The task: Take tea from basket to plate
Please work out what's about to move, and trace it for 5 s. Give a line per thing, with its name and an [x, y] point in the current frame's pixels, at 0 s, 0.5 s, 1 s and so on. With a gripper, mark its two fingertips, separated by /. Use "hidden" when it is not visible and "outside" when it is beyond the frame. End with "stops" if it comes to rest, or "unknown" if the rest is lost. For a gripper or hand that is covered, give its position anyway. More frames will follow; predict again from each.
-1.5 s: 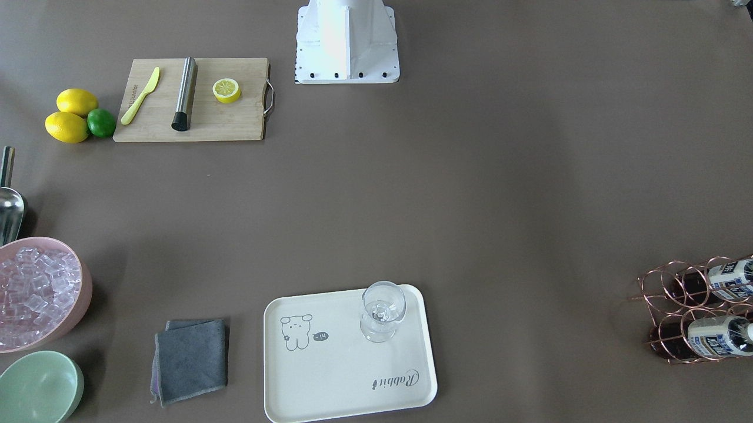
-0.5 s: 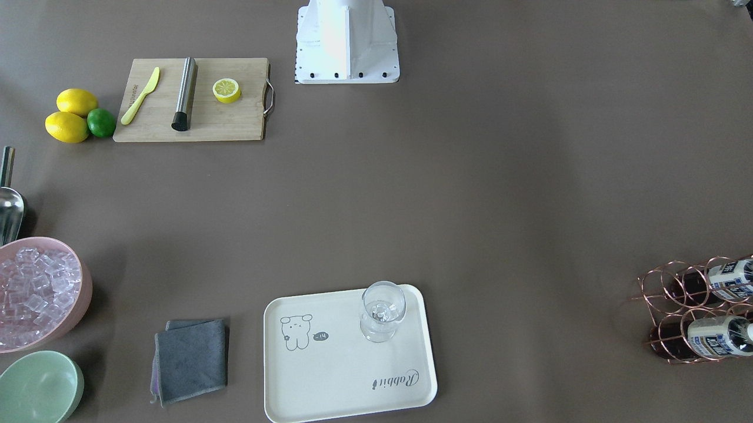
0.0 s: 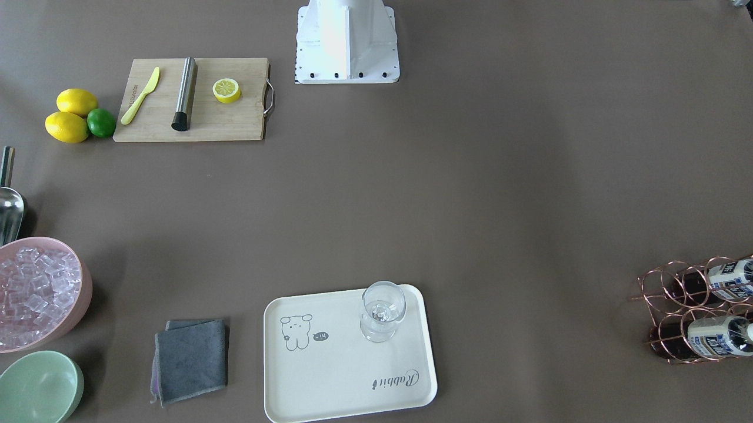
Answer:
copper wire bottle basket: [720, 310] [720, 310] [720, 310] [720, 310] [720, 310] [720, 310] [720, 310] [720, 310] [720, 310] [720, 310] [694, 287]
white-capped tea bottle: [705, 338] [705, 338] [705, 338] [705, 338] [705, 338] [705, 338] [705, 338] [705, 338] [705, 338] [705, 338] [676, 316]
white-capped tea bottle: [722, 282] [722, 282] [722, 282] [722, 282] [722, 282] [722, 282] [722, 282] [722, 282] [722, 282] [722, 282] [694, 259]
robot's right gripper: outside outside outside outside outside outside outside outside [27, 148]/outside [124, 147]/[80, 194] [211, 135]/[174, 182]

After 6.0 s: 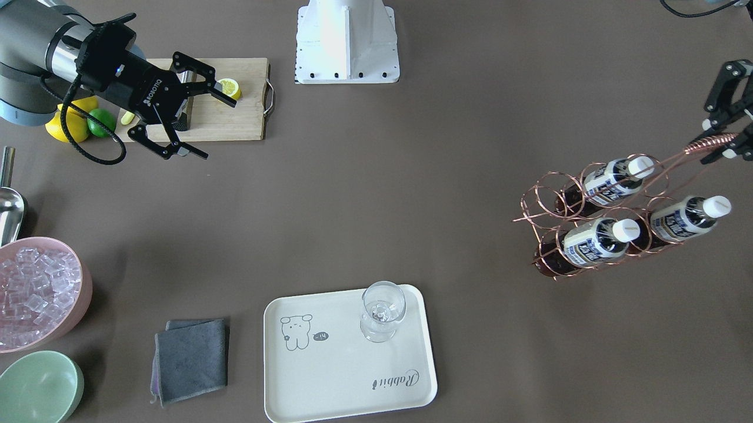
copper wire bottle basket: [612, 215] [539, 194] [466, 173] [395, 152] [357, 138] [345, 136] [344, 138] [338, 137] [328, 134] [320, 131] [320, 129]
white-capped tea bottle: [587, 246] [510, 223] [433, 201] [358, 179] [318, 163] [305, 160] [302, 161] [295, 158] [284, 152] [275, 147] [275, 146]
white-capped tea bottle: [604, 186] [532, 165] [461, 145] [392, 125] [354, 115] [342, 114] [339, 116] [333, 116] [325, 113] [319, 110] [318, 109]
white-capped tea bottle: [676, 222] [600, 202] [524, 181] [450, 162] [406, 151] [392, 150] [389, 152] [382, 153] [372, 153] [363, 153] [362, 152]
robot's left gripper: [704, 149]/[715, 162] [565, 105]/[574, 117] [442, 78]/[448, 90] [402, 72]/[407, 84] [358, 78]/[361, 90] [340, 95]/[343, 107] [323, 80]/[325, 92] [320, 75]/[321, 87] [317, 65]/[318, 77] [315, 59]/[316, 71] [312, 56]/[312, 67]
robot's right gripper: [236, 107]/[210, 155] [229, 116]/[205, 162] [228, 116]/[204, 163] [220, 111]/[197, 158] [214, 115]/[192, 161] [215, 115]/[192, 161] [215, 112]/[194, 158] [229, 106]/[208, 151] [239, 103]/[219, 148] [253, 103]/[233, 146] [266, 100]/[246, 143]

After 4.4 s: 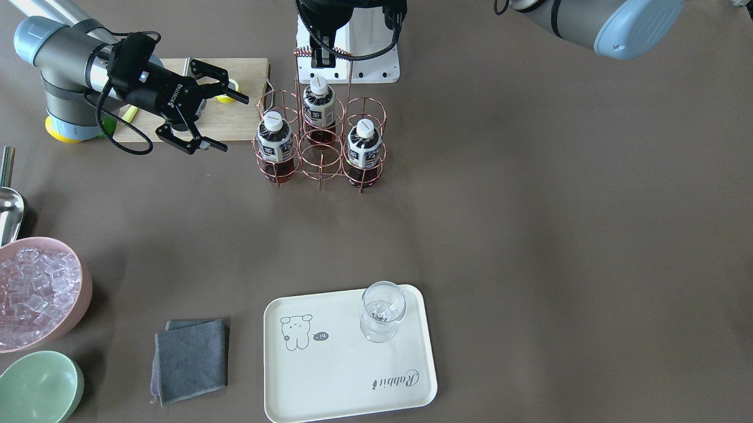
white-capped tea bottle: [275, 147] [275, 146] [274, 145] [274, 144] [273, 144] [272, 143] [271, 143] [271, 144] [264, 129] [256, 110] [246, 104]
robot's right gripper: [250, 103]/[230, 147] [264, 101]/[244, 143] [271, 97]/[251, 140] [283, 92]/[264, 133] [284, 98]/[265, 134] [284, 113]/[276, 128] [282, 116]/[274, 129] [281, 116]/[274, 129] [282, 107]/[273, 120] [275, 75]/[265, 88] [252, 53]/[241, 69]

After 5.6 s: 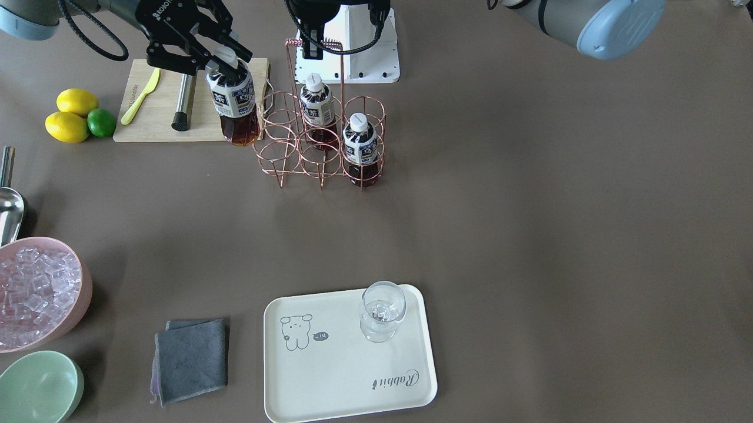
copper wire bottle basket: [320, 126] [323, 125] [326, 125] [353, 131] [429, 153] [507, 182] [588, 219] [664, 259] [697, 268] [718, 268] [708, 278]
white-capped tea bottle: [234, 98] [234, 157] [233, 216] [241, 266] [266, 295] [283, 314] [289, 319] [293, 313] [296, 310] stops
white-capped tea bottle: [318, 110] [322, 108] [326, 106] [353, 111] [428, 132] [507, 160] [588, 196] [667, 235] [703, 243] [727, 243] [718, 253]
white-capped tea bottle: [361, 148] [367, 148] [373, 148] [403, 156] [483, 181] [565, 213] [649, 253] [728, 294] hidden hidden hidden
robot's left gripper: [308, 50]/[308, 62] [308, 50]/[308, 62] [313, 54]/[313, 66] [360, 51]/[361, 64] [453, 67]/[455, 81] [577, 99]/[580, 115] [683, 140]/[685, 157] outside outside outside outside
robot's right gripper: [251, 60]/[240, 76] [245, 125]/[231, 140] [252, 191]/[236, 206] [257, 255]/[240, 270] [282, 282]/[262, 298] [288, 313]/[268, 329] [294, 312]/[275, 327] [298, 305]/[281, 318] [301, 301]/[284, 314] [312, 286]/[272, 317] [311, 267]/[261, 304]

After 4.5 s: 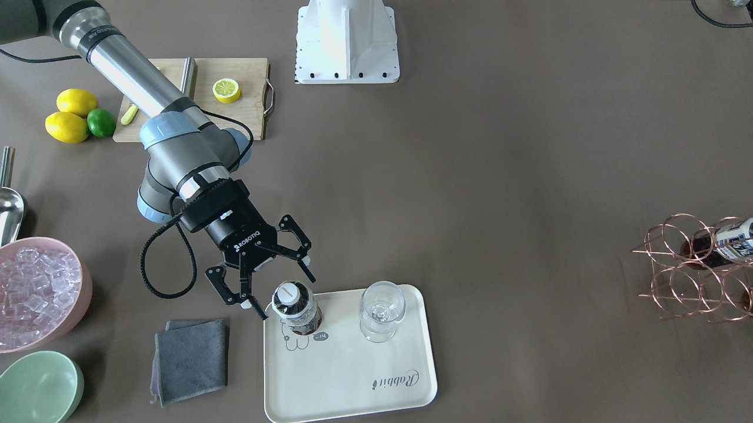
copper wire bottle basket: [720, 268] [707, 279] [695, 290] [688, 295] stops
white-capped tea bottle: [730, 243] [717, 254] [704, 266] [697, 271] [693, 271] stops
robot's left gripper: outside outside outside outside outside outside outside outside outside outside/[740, 117] outside/[720, 123]
robot's right gripper: [313, 283]/[269, 317] [309, 264]/[260, 302] [297, 226]/[253, 262] [265, 199]/[227, 229] [198, 196]/[158, 217] [117, 186]/[74, 194] outside outside stops

